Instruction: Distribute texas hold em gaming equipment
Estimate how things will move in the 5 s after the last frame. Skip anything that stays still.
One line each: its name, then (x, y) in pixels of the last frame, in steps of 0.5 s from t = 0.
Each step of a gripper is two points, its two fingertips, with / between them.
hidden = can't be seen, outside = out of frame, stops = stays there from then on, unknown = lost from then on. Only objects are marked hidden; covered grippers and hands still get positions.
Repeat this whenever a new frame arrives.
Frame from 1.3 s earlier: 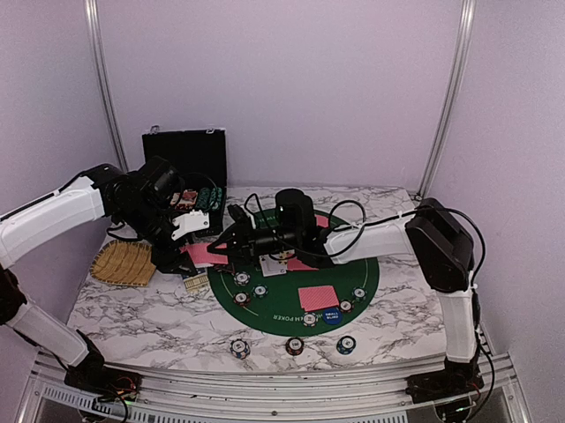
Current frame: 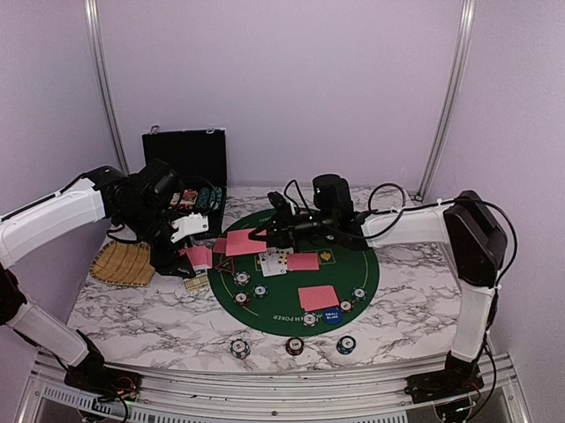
deck of red-backed cards: (195, 257) (192, 272) (189, 288) (185, 303) (192, 305) stops
red-backed playing card: (245, 241) (264, 249) (283, 257) (302, 265) stops
robot's left gripper: (191, 254)/(193, 276) (184, 267)/(185, 289) (179, 292)/(179, 314) (183, 296)/(183, 317) (188, 300)/(189, 321) (195, 300)/(195, 321) (193, 299)/(194, 320) (190, 290)/(193, 323) (187, 286)/(190, 319) (188, 267)/(195, 301) (146, 223)/(168, 248)
robot's right gripper: (251, 236)/(251, 236) (302, 247)/(302, 248) (305, 259)/(309, 261) (305, 252)/(321, 258) (304, 233)/(326, 240) (311, 231)/(334, 238) (311, 230)/(335, 237) (312, 229)/(339, 237) (313, 230)/(341, 238) (316, 227)/(344, 234) (349, 222)/(379, 228)

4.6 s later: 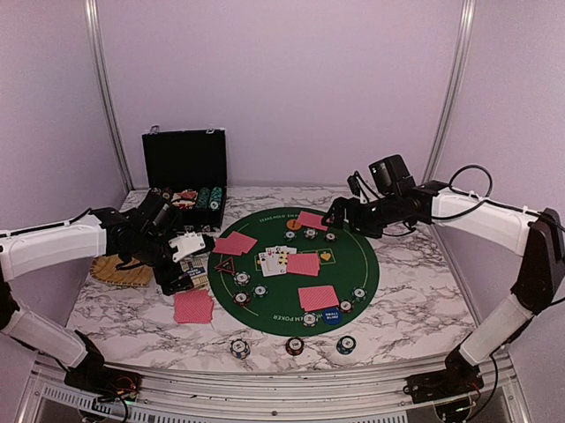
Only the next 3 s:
robot's left gripper: (180, 254)/(191, 287) (137, 217)/(162, 238) (123, 224)/(152, 231) (124, 232)/(153, 236) (120, 236)/(149, 238) stops
robot's right gripper: (323, 222)/(351, 230) (363, 223)/(395, 228) (423, 226)/(455, 237) (438, 236)/(468, 249) (432, 233)/(463, 243) (420, 225)/(451, 229) (419, 226)/(450, 230)

